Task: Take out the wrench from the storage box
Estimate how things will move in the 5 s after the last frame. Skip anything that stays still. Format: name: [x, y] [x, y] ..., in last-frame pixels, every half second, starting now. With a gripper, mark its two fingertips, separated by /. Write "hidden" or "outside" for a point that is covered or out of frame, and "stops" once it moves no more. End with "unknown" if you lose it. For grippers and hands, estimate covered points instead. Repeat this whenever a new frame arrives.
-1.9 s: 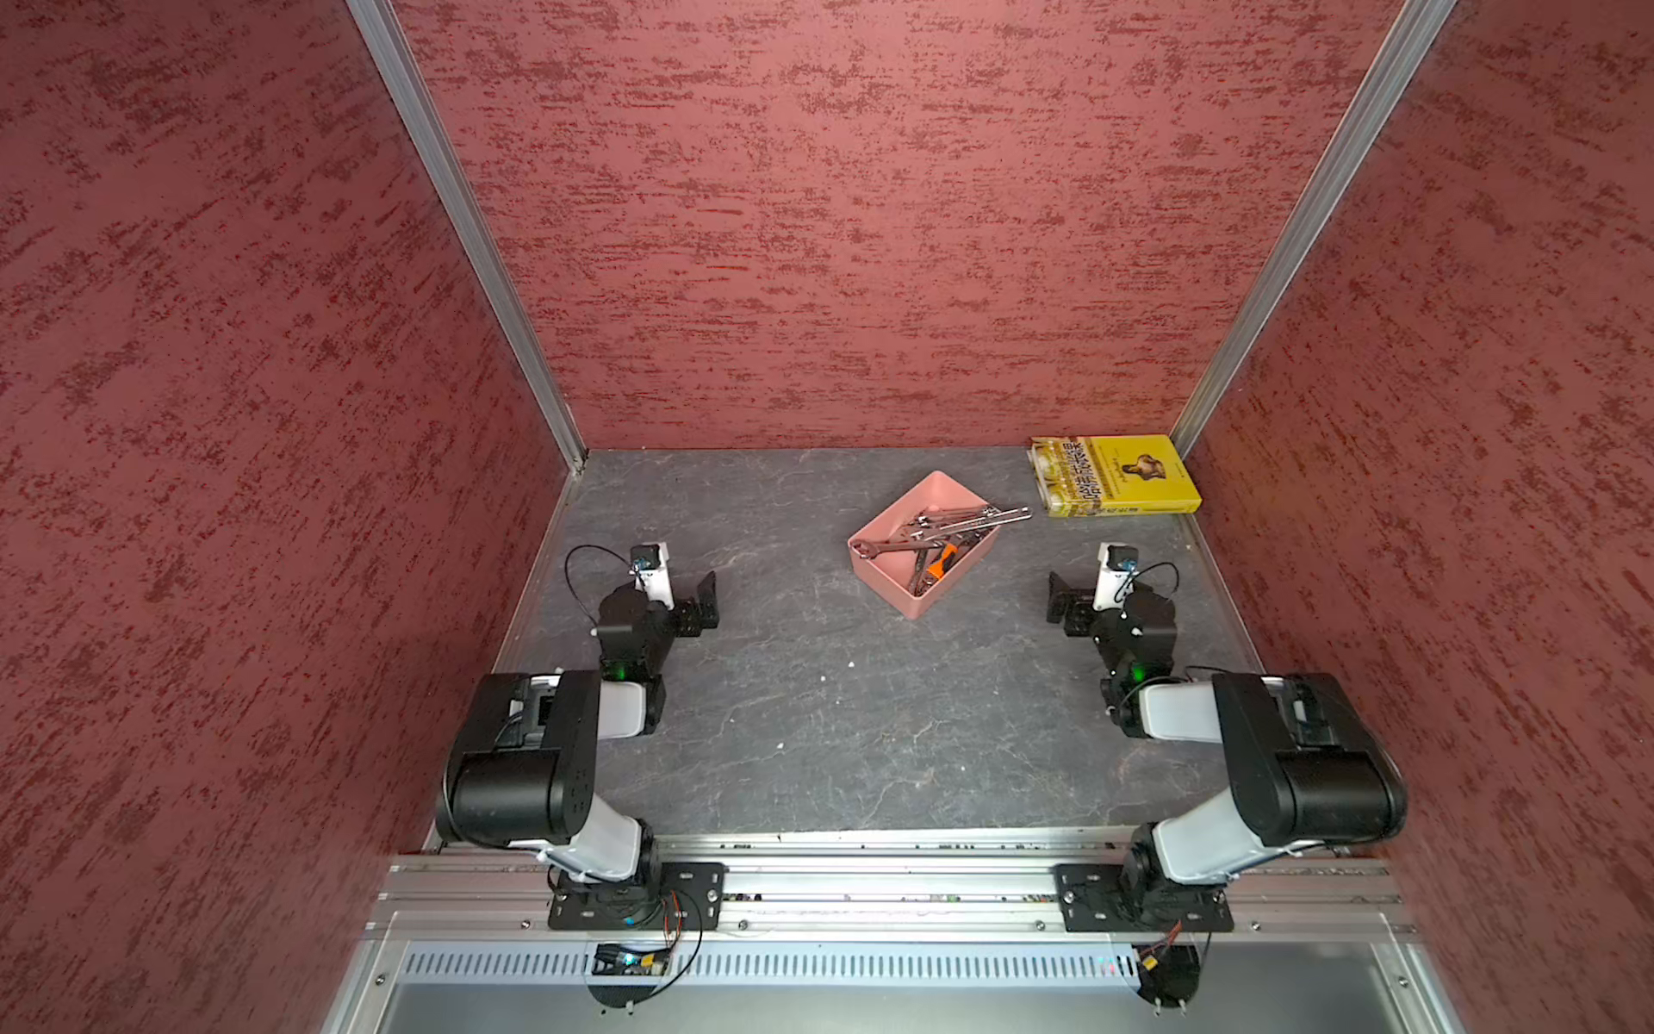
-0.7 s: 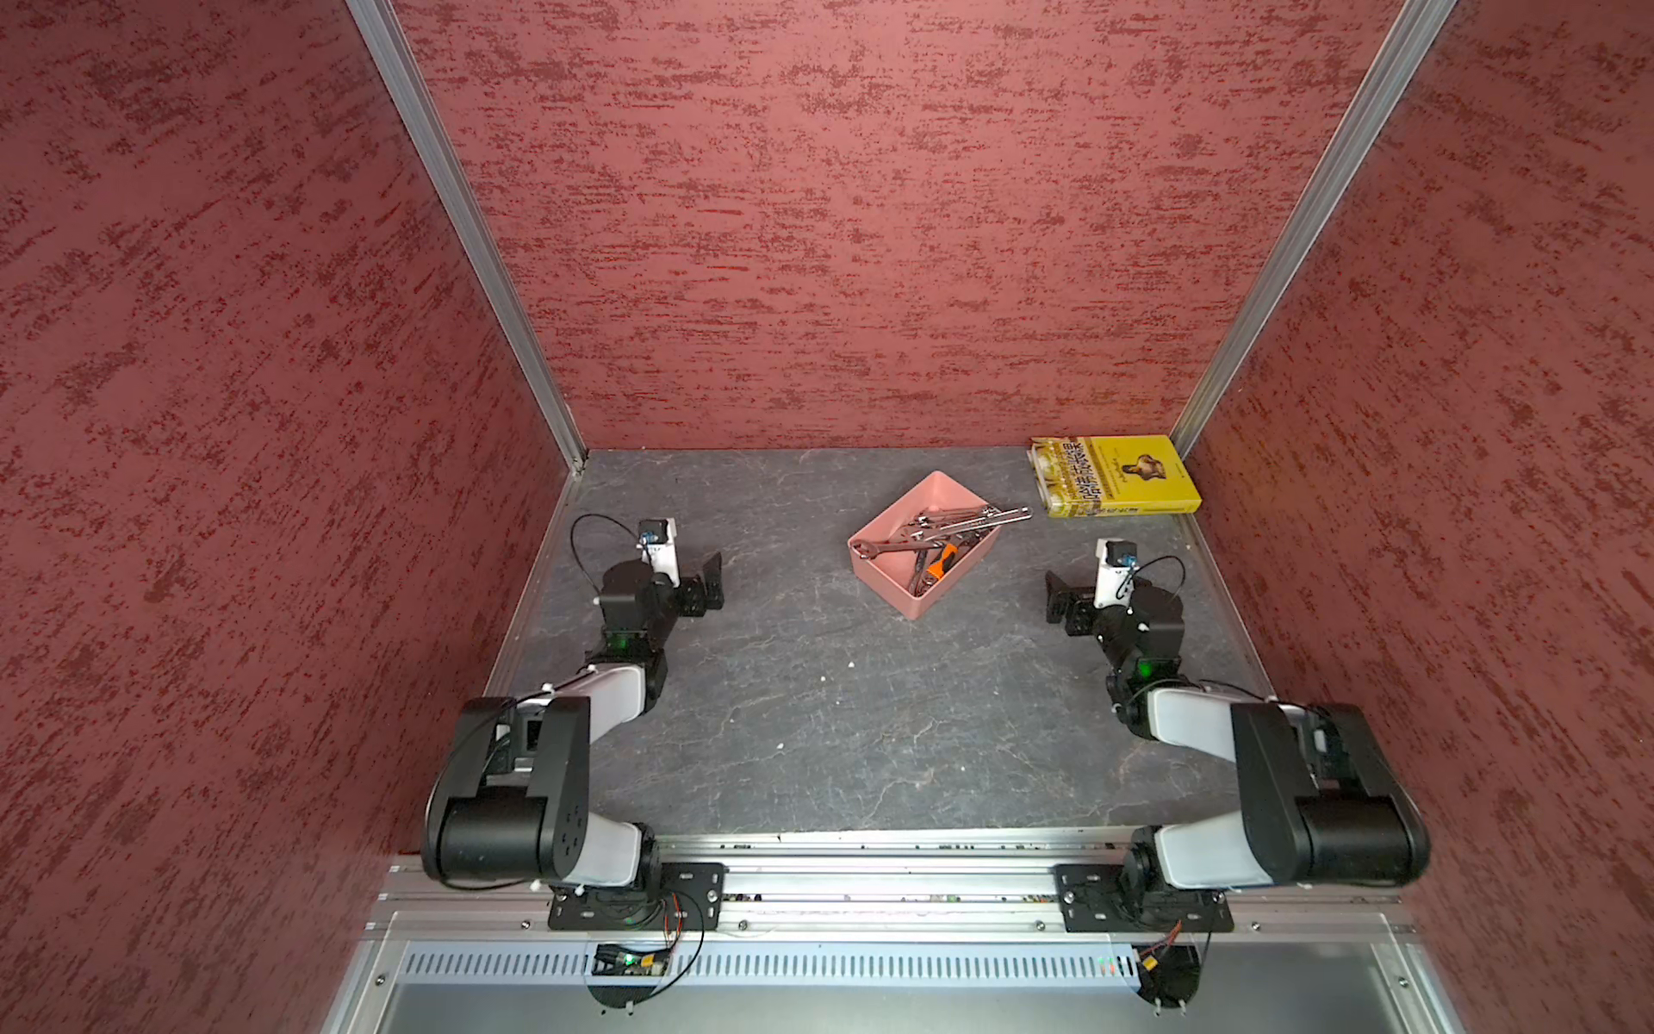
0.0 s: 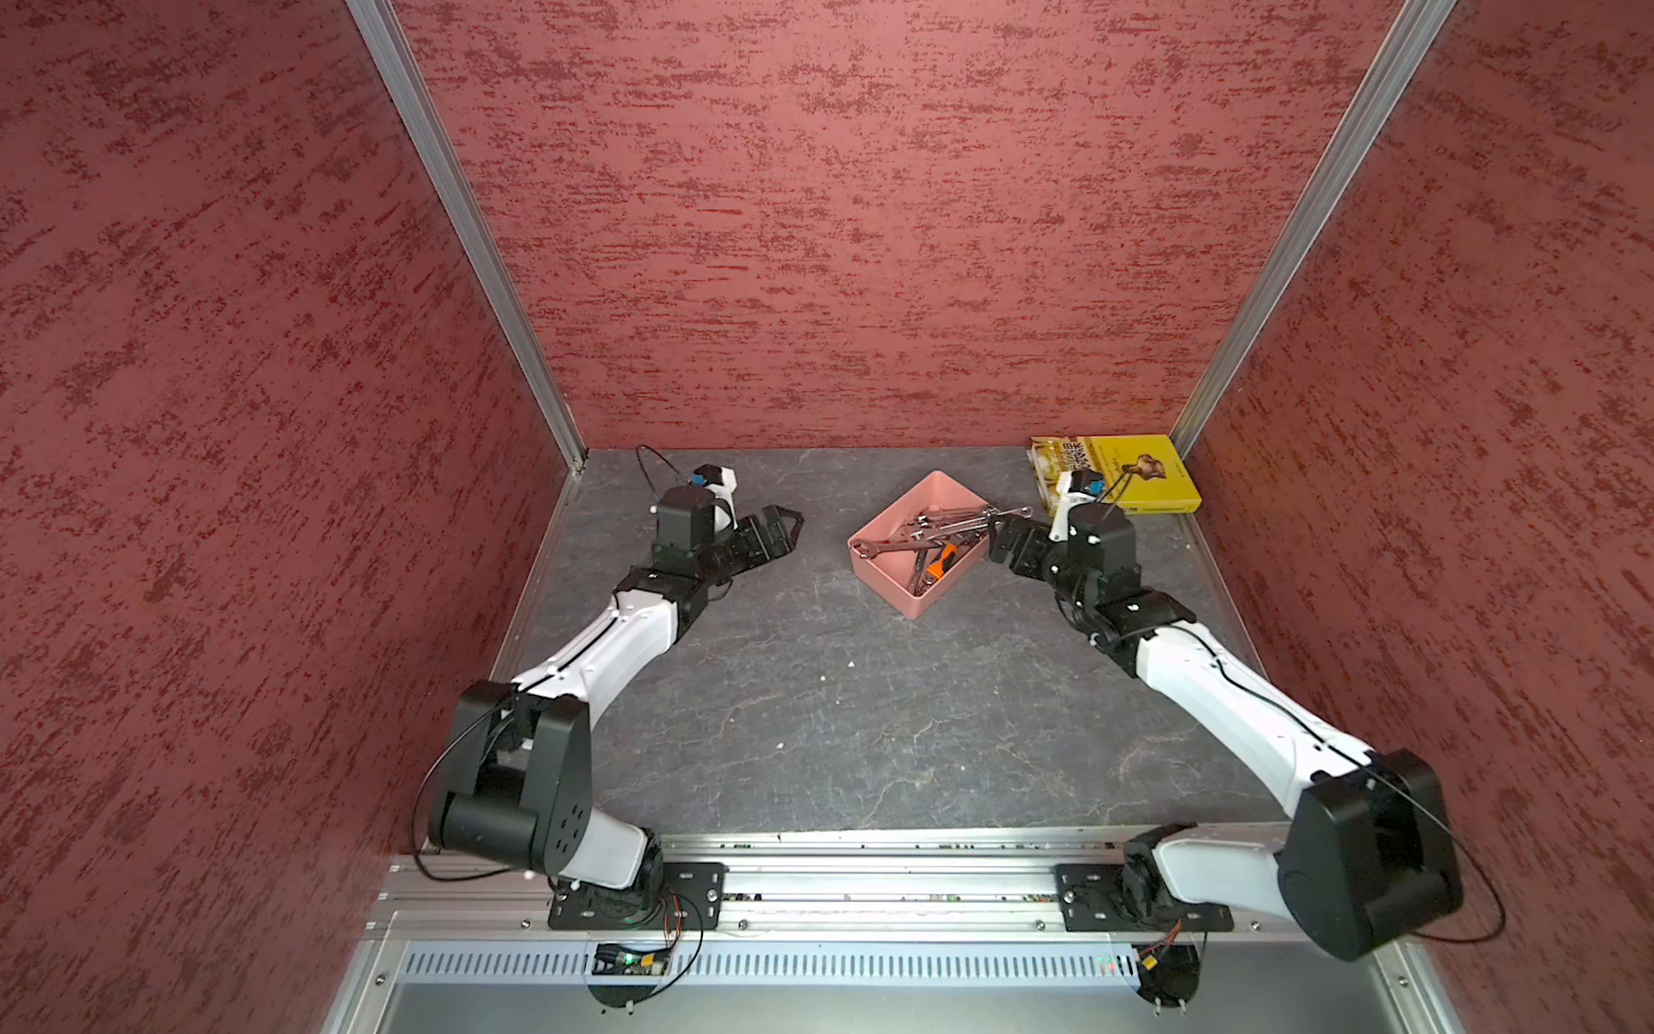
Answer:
pink storage box: [925, 540] [925, 540] [925, 540] [919, 549] [909, 559] [890, 602] [880, 628] stops
small silver wrench: [933, 520] [933, 520] [933, 520] [925, 528] [910, 538] [881, 578] [865, 602] stops
slim silver wrench: [948, 527] [948, 527] [948, 527] [940, 531] [928, 541] [896, 579] [880, 602] stops
large silver adjustable wrench: [969, 525] [969, 525] [969, 525] [961, 527] [949, 536] [917, 567] [900, 585] stops
orange-handled wrench: [948, 553] [948, 553] [948, 553] [948, 559] [942, 571] [923, 614] [913, 636] stops
robot's left gripper: [755, 537]/[801, 518] [818, 547]/[856, 519] [828, 560]/[869, 533] [823, 563]/[868, 538] [817, 568]/[866, 548] [802, 577]/[856, 564] [801, 608]/[861, 606] [802, 604]/[862, 605] [789, 590]/[847, 593] [785, 579]/[842, 588] [838, 569]/[886, 595]
robot's right gripper: [990, 520]/[1045, 536] [955, 534]/[991, 561] [954, 538]/[975, 554] [967, 559]/[968, 560] [963, 567]/[964, 568] [934, 604]/[936, 605] [926, 624]/[929, 625] [917, 613]/[931, 613] [903, 581]/[936, 583] [891, 589]/[937, 594] [919, 578]/[973, 586]

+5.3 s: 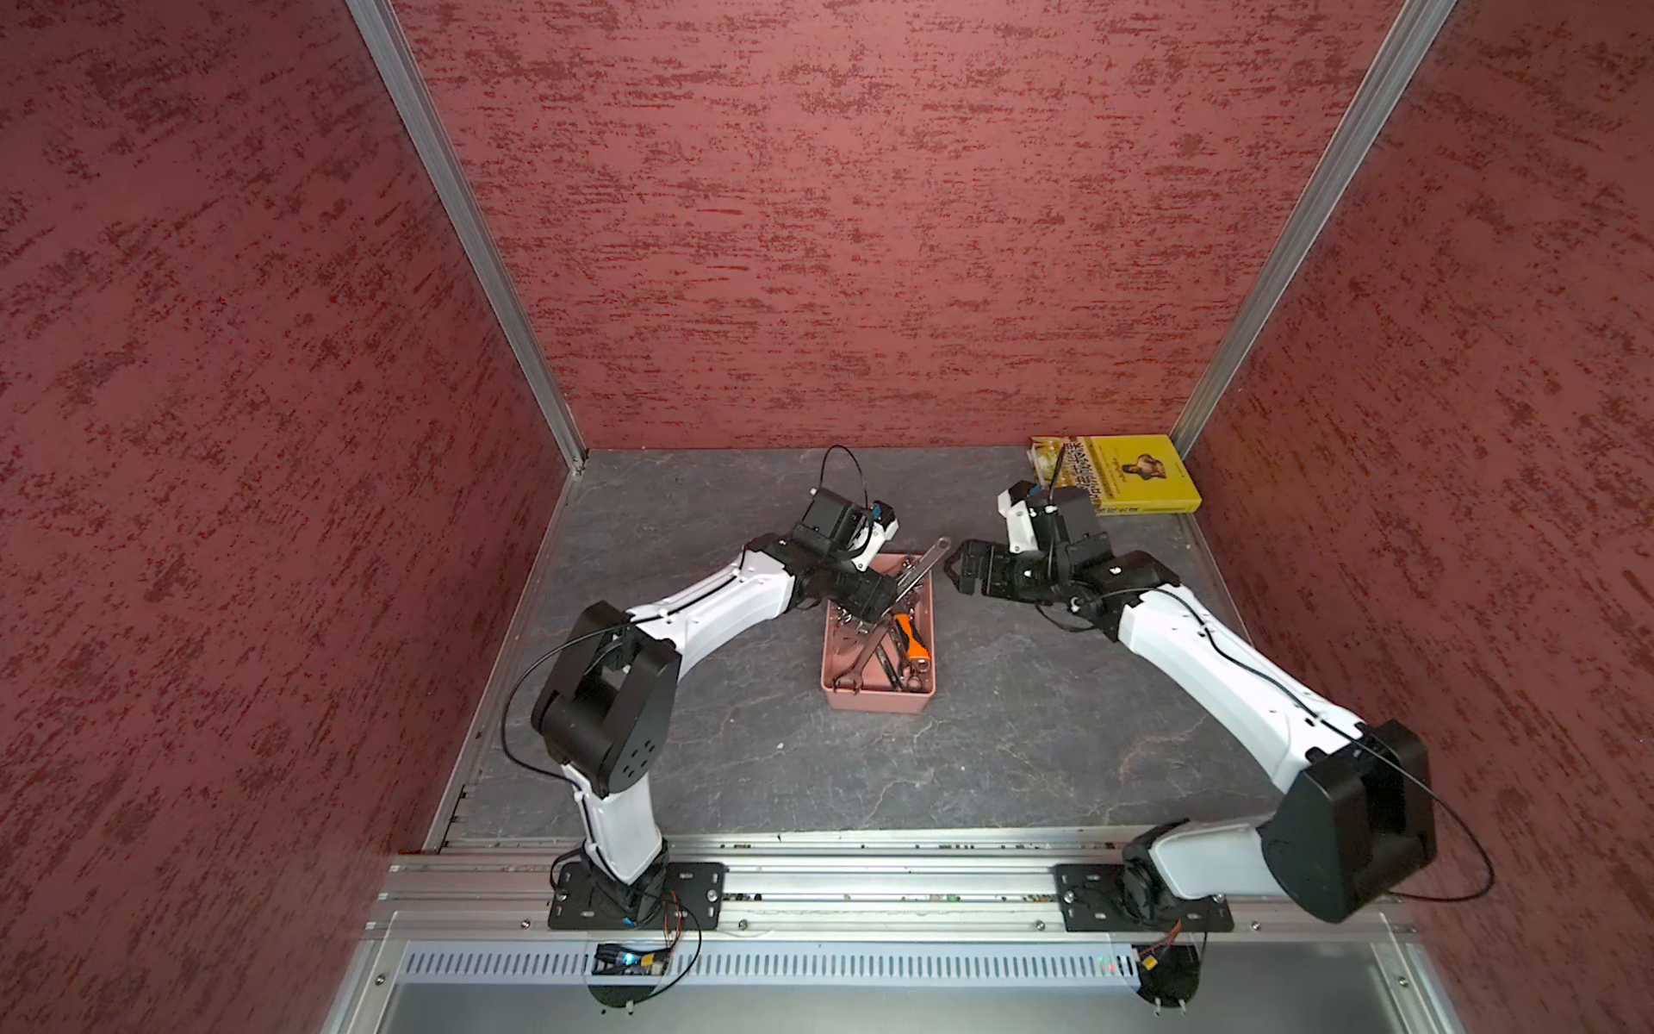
small silver wrench: [863, 605] [863, 605] [863, 605] [871, 595] [871, 595] [871, 595] [869, 591] [864, 585] [861, 582] [863, 573] [845, 562]
robot's left gripper: [854, 574]/[894, 599] [860, 569]/[886, 586] [864, 576]/[884, 591] [873, 583]/[885, 592] [874, 584]/[883, 590] [871, 581]/[884, 590] [870, 580]/[881, 587] [869, 578]/[874, 582] [866, 577]/[869, 578] [869, 568]/[871, 570] [858, 546]/[861, 548]

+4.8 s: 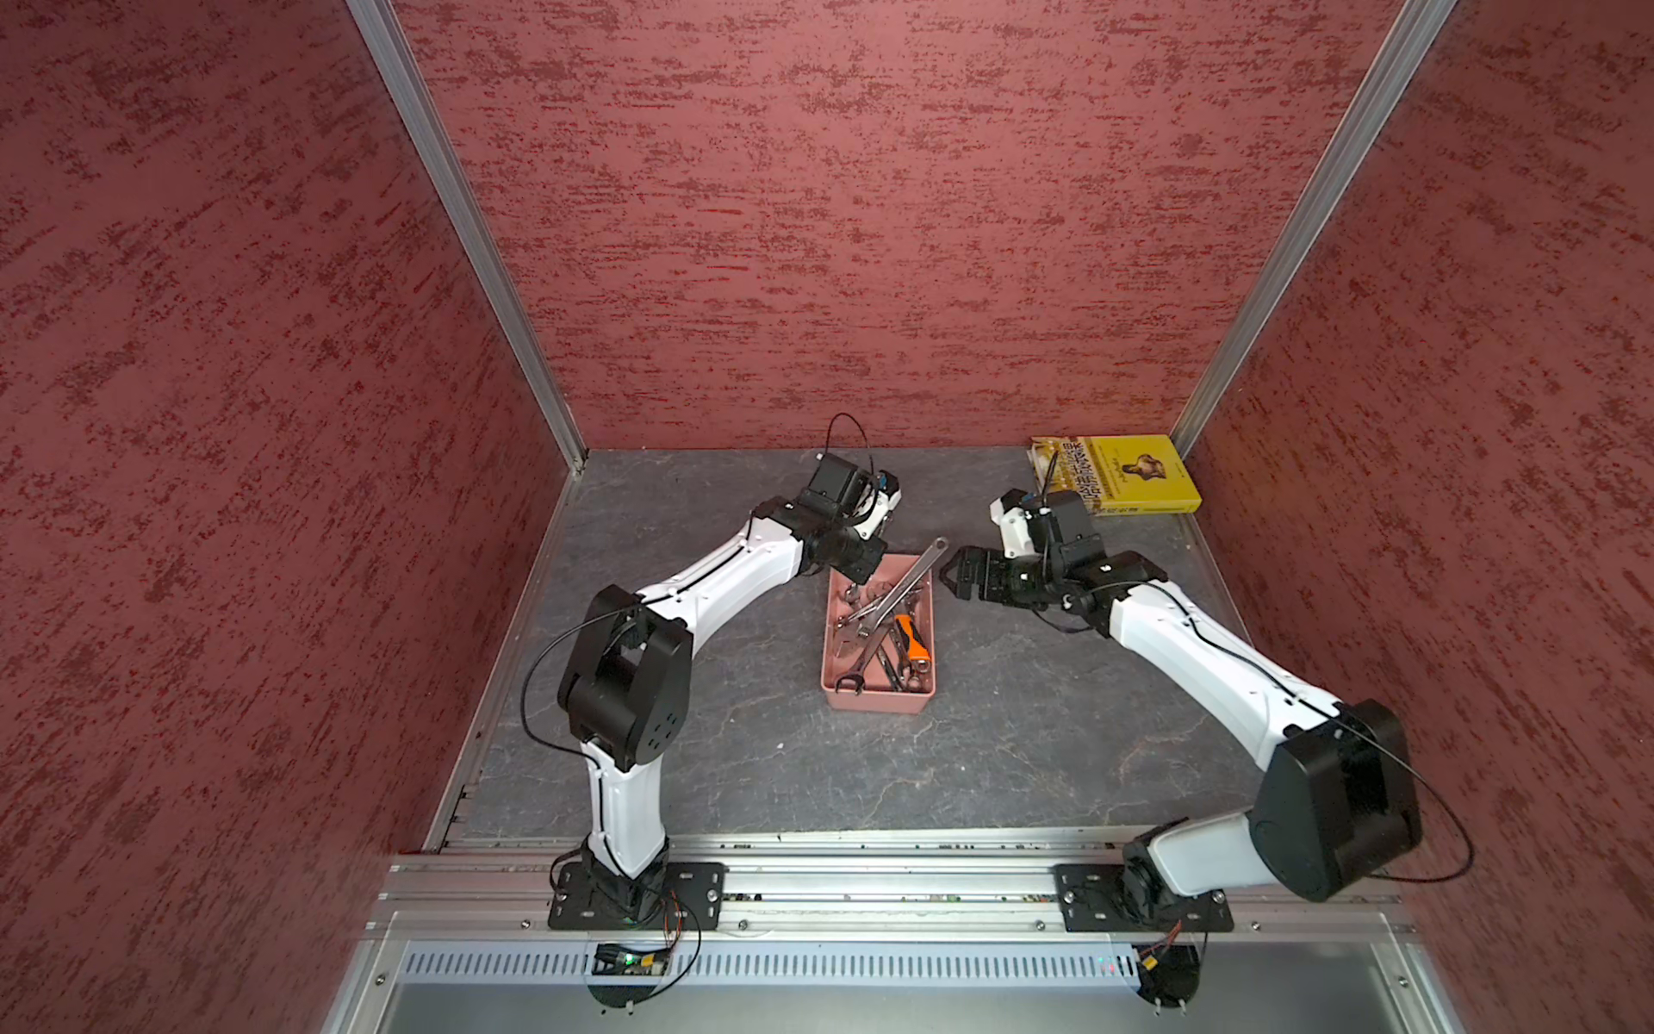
small silver wrench: [866, 564] [814, 561] [783, 638] stops
robot's left gripper: [869, 553]/[872, 555] [813, 562]/[817, 563] [784, 635]/[787, 635] [780, 641]/[783, 641] [777, 637]/[779, 637] [770, 638]/[779, 636] [765, 627]/[784, 624] [858, 590]/[884, 599] [855, 594]/[874, 605] stops

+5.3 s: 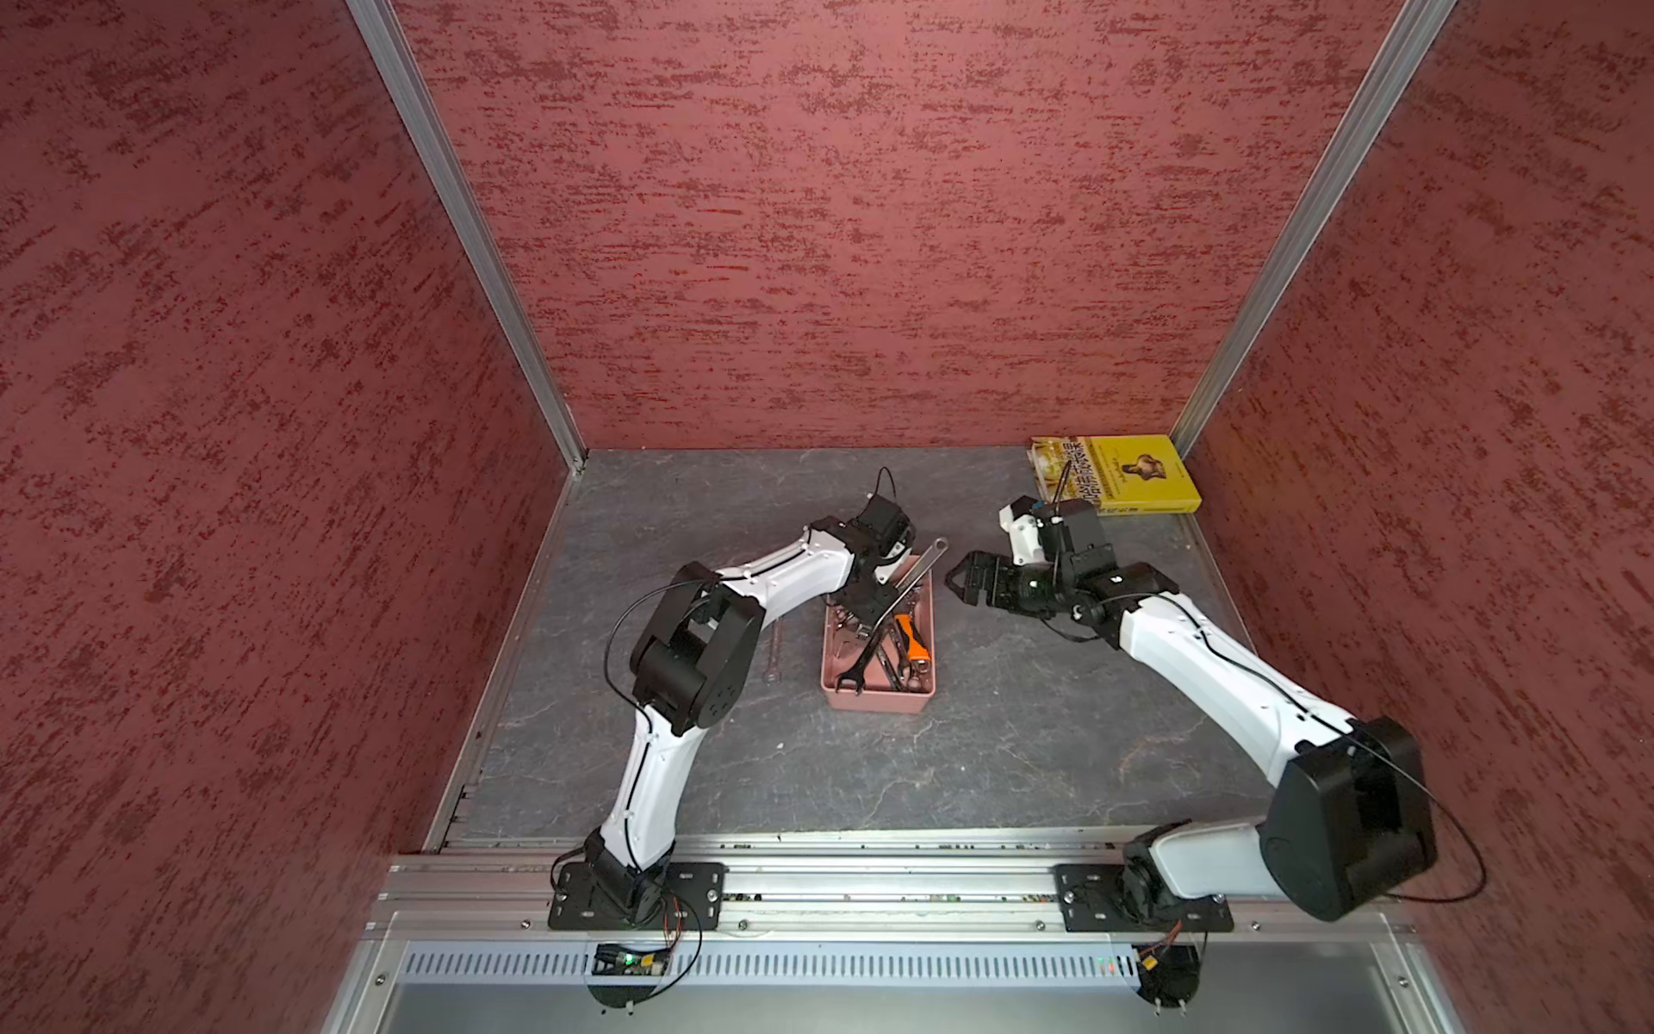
slim silver wrench: [879, 605] [875, 605] [869, 606] [863, 601] [853, 584] [796, 574] [750, 634] stops
robot's left gripper: [859, 600]/[869, 608] [864, 603]/[869, 607] [858, 611]/[862, 614] [856, 611]/[858, 612] [851, 584]/[854, 585] [801, 576]/[805, 577] [749, 642]/[753, 642] [746, 648]/[749, 648] [743, 645]/[752, 644] [738, 642]/[755, 640] [791, 596]/[826, 600]

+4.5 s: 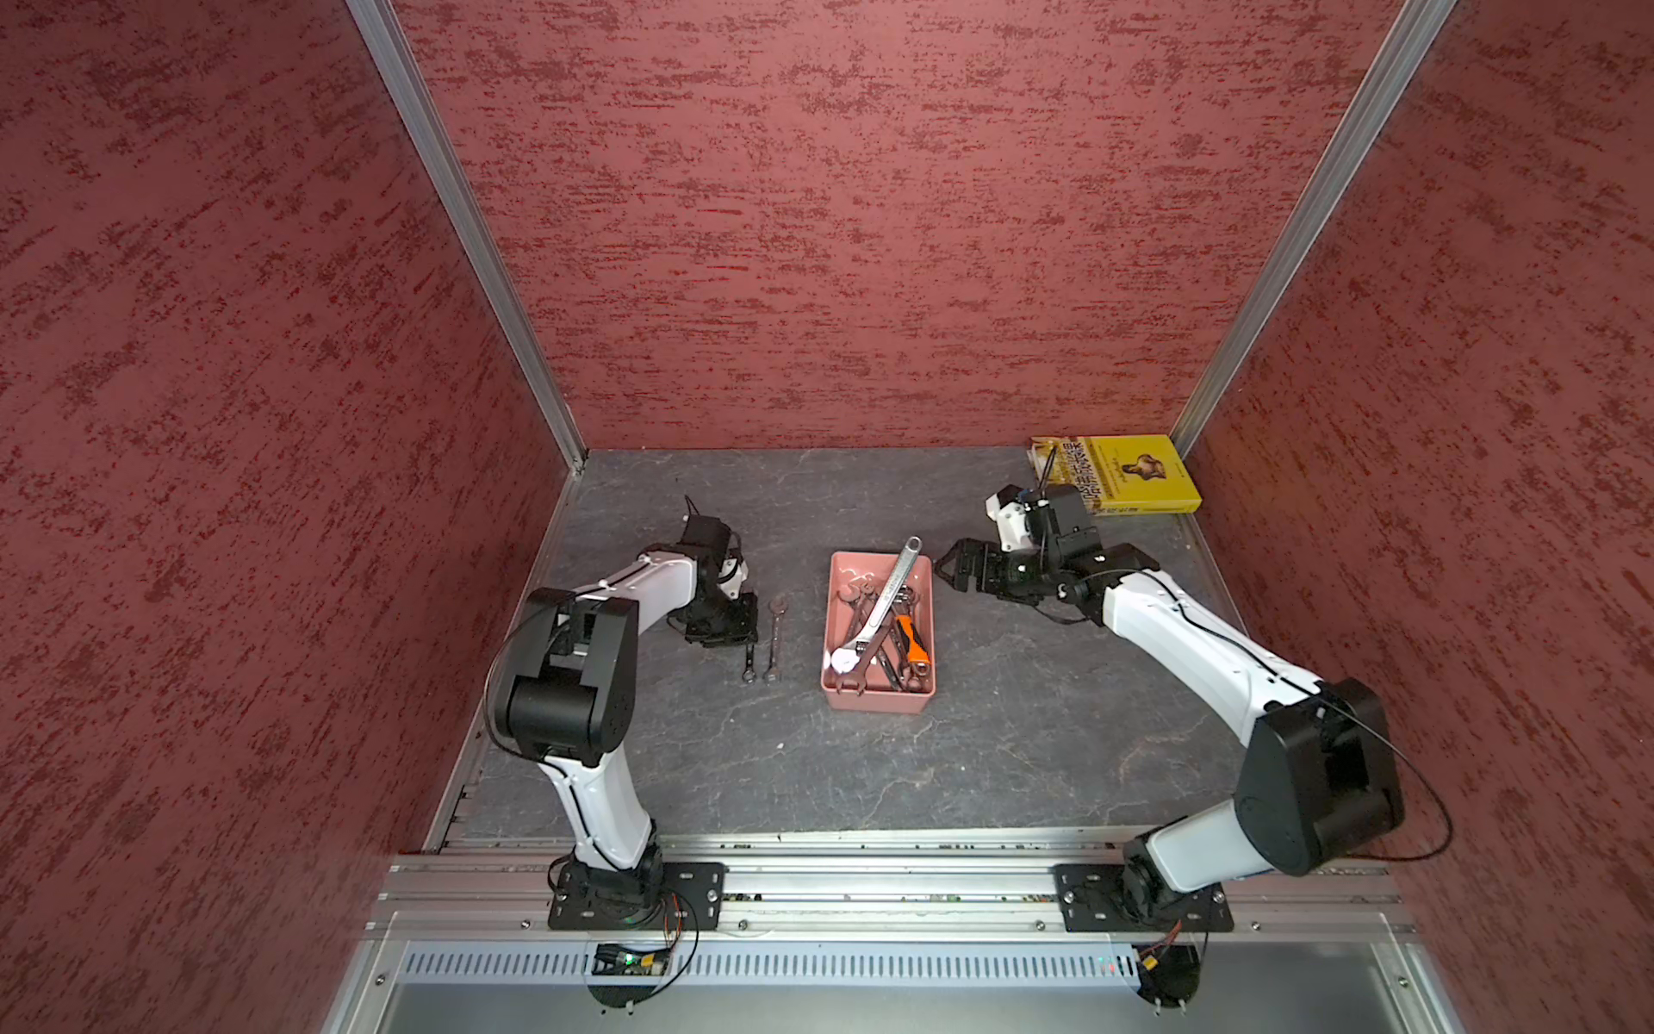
large silver adjustable wrench: [876, 607] [876, 607] [876, 607] [876, 607] [876, 605] [873, 603] [870, 585] [829, 571] [754, 600] [726, 630] [720, 627]
robot's left gripper: [738, 642]/[755, 640] [790, 596]/[826, 600] [857, 596]/[889, 603] [878, 601]/[897, 605] [885, 601]/[893, 603] [885, 601]/[889, 602] [875, 587]/[879, 588] [853, 551]/[858, 552] [747, 610]/[753, 610] [730, 623]/[734, 623] [728, 625]/[733, 624]

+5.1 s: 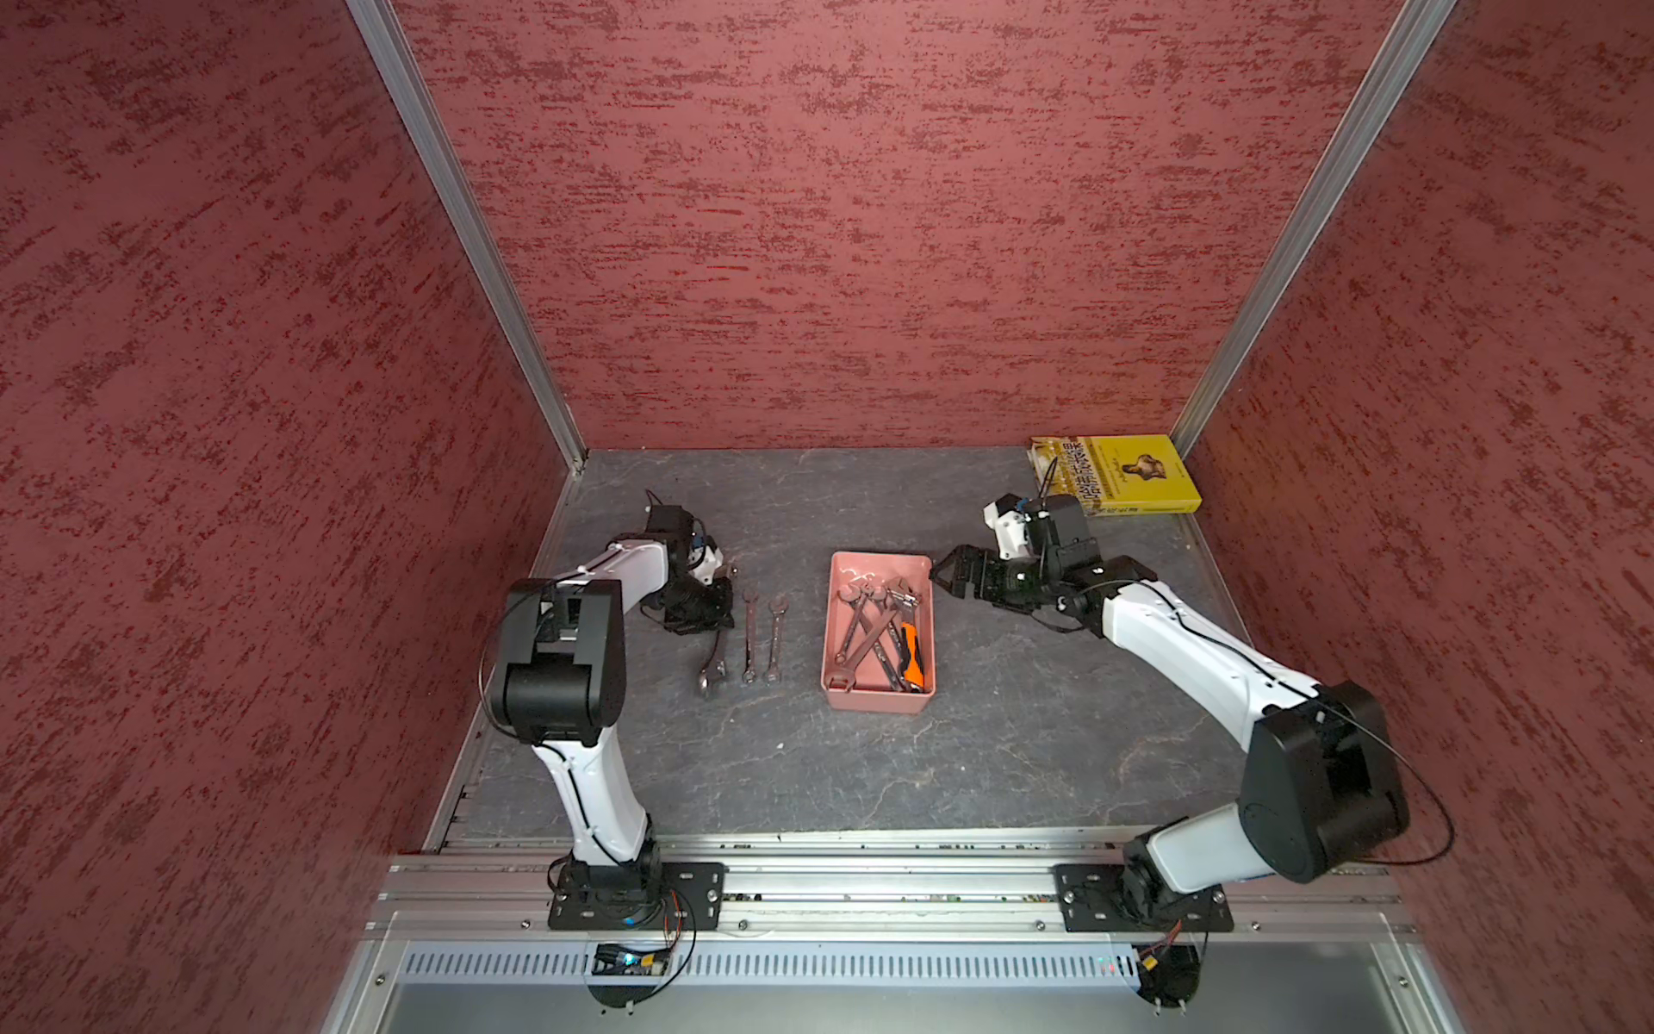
robot's left gripper: [726, 626]/[730, 625] [717, 623]/[726, 621] [715, 622]/[727, 619] [710, 618]/[726, 614] [697, 604]/[734, 596] [738, 584]/[793, 577] [745, 593]/[800, 583] stops
robot's right gripper: [929, 575]/[975, 588] [930, 575]/[975, 589] [930, 574]/[976, 589] [929, 575]/[975, 590] [887, 583]/[940, 598] [865, 605]/[912, 626] [844, 627]/[874, 648] [852, 638]/[865, 650] [852, 639]/[855, 641] [859, 636]/[862, 639] [858, 617]/[860, 619]

